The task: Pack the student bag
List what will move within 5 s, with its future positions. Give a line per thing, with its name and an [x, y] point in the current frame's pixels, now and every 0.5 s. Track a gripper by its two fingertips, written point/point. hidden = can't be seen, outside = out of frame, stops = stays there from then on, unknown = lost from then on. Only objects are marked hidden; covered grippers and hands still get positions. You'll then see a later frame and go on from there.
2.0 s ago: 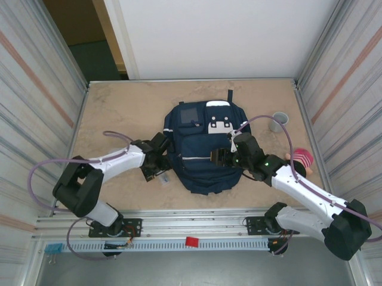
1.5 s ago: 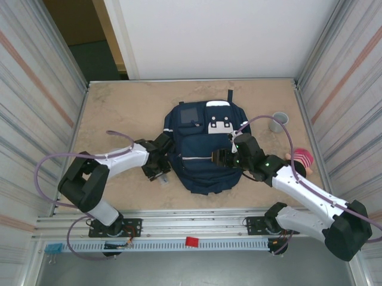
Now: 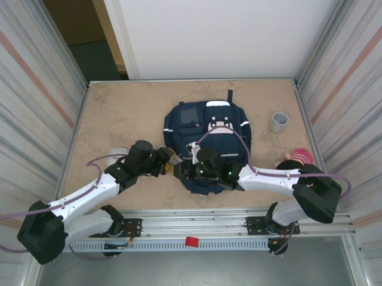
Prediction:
small clear plastic case: [174, 159] [176, 159] [182, 157] [207, 142] [232, 127] [255, 128] [259, 133] [252, 138] [234, 150] [217, 162] [212, 151]
left gripper: [174, 154]/[169, 166] [175, 154]/[170, 167] [177, 152]/[172, 167] [179, 145]/[176, 160] [182, 138]/[180, 153] [203, 151]/[198, 160] [220, 166]/[218, 170] [219, 159]/[217, 164] [217, 147]/[214, 152] [215, 134]/[211, 139] [218, 135]/[213, 140]
right gripper: [174, 165]/[174, 175] [178, 164]/[177, 174] [186, 160]/[185, 169] [212, 147]/[210, 155] [238, 133]/[234, 141] [261, 134]/[257, 140] [266, 139]/[262, 144] [259, 144]/[255, 149] [244, 154]/[240, 161] [228, 165]/[225, 172] [220, 149]/[222, 159]

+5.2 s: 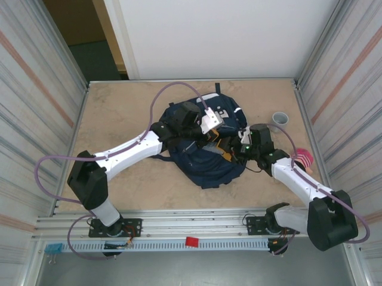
left gripper: [218, 135]/[213, 140] [217, 130]/[213, 136] [215, 137]/[211, 143] [214, 144]/[210, 150] [209, 150]/[205, 157] [190, 156]/[186, 163] [183, 159]/[179, 166] [183, 160]/[180, 166] [184, 160]/[180, 166] [186, 163]/[182, 169] [187, 167]/[184, 173]
right gripper: [219, 142]/[224, 155] [230, 150]/[226, 157] [228, 141]/[224, 148] [226, 133]/[222, 139] [225, 127]/[221, 132] [225, 126]/[220, 132] [224, 126]/[220, 132] [222, 128]/[218, 134] [214, 137]/[210, 142] [208, 140]/[204, 146] [202, 143]/[198, 149]

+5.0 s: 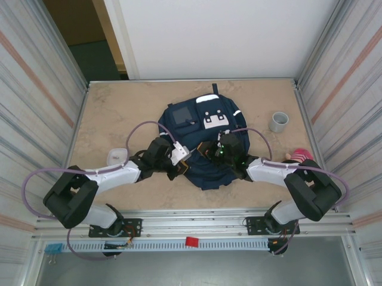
left gripper: [187, 167]/[184, 173] [192, 169]/[187, 175] [194, 170]/[190, 176] [196, 171]/[193, 177] [198, 172]/[195, 178] [201, 164]/[198, 170] [201, 161]/[198, 167] [200, 161]/[196, 166] stops
right gripper: [202, 143]/[198, 149] [205, 140]/[201, 147] [209, 141]/[206, 148] [213, 142]/[210, 149] [217, 144]/[214, 150] [217, 143]/[214, 149] [217, 140]/[214, 146] [216, 139]/[213, 145] [210, 149]/[209, 157] [204, 160]/[205, 169] [215, 154]/[216, 163]

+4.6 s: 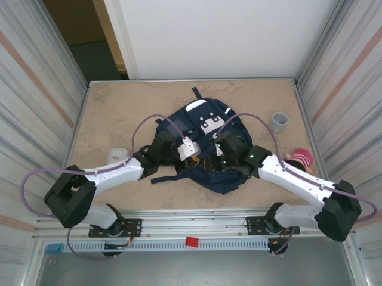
navy blue backpack: [205, 144] [205, 144] [204, 145] [204, 145] [204, 145] [204, 145] [202, 145] [201, 145] [200, 144] [199, 144] [195, 144]
left gripper: [199, 160]/[195, 166] [199, 159]/[195, 164] [182, 145]/[193, 158] [195, 149]/[186, 163] [197, 152]/[189, 167] [196, 155]/[189, 169] [194, 161]/[190, 167] [189, 159]/[185, 166] [184, 157]/[180, 164] [180, 154]/[175, 162] [175, 151]/[168, 162]
right gripper: [205, 159]/[205, 169] [218, 153]/[218, 161] [223, 155]/[223, 164] [220, 159]/[220, 167] [219, 159]/[220, 167] [218, 159]/[218, 167] [217, 160]/[217, 169] [208, 161]/[209, 169] [200, 161]/[201, 170] [191, 161]/[192, 170] [206, 158]/[207, 167]

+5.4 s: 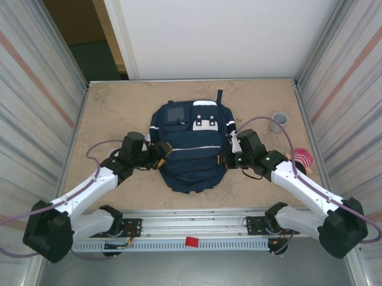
left gripper: [171, 149]/[163, 162] [189, 155]/[183, 165] [183, 154]/[178, 161] [170, 151]/[163, 160] [184, 145]/[191, 158] [203, 152]/[207, 161] [214, 158]/[212, 164] [212, 159]/[208, 166] [195, 144]/[197, 153] [175, 131]/[181, 140] [183, 142]/[182, 149]
right gripper: [218, 155]/[218, 164] [218, 156]/[218, 165] [222, 153]/[223, 161] [224, 151]/[224, 159] [223, 151]/[224, 159] [224, 152]/[224, 160] [224, 150]/[224, 159] [225, 143]/[224, 151] [221, 133]/[219, 142] [211, 135]/[210, 144] [211, 144]/[210, 152]

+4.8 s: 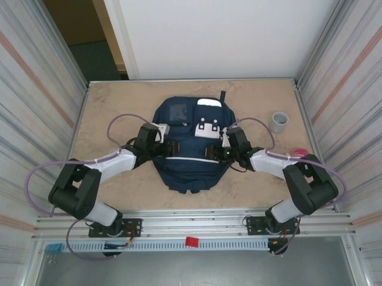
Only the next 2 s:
navy blue backpack: [193, 144] [199, 139] stops
left gripper: [179, 144]/[178, 151] [177, 136]/[179, 142] [148, 130]/[161, 132] [102, 145]/[135, 145] [104, 132]/[135, 132]
right gripper: [207, 148]/[206, 156] [221, 136]/[219, 144] [240, 128]/[237, 137] [249, 143]/[248, 152] [248, 137]/[248, 146]

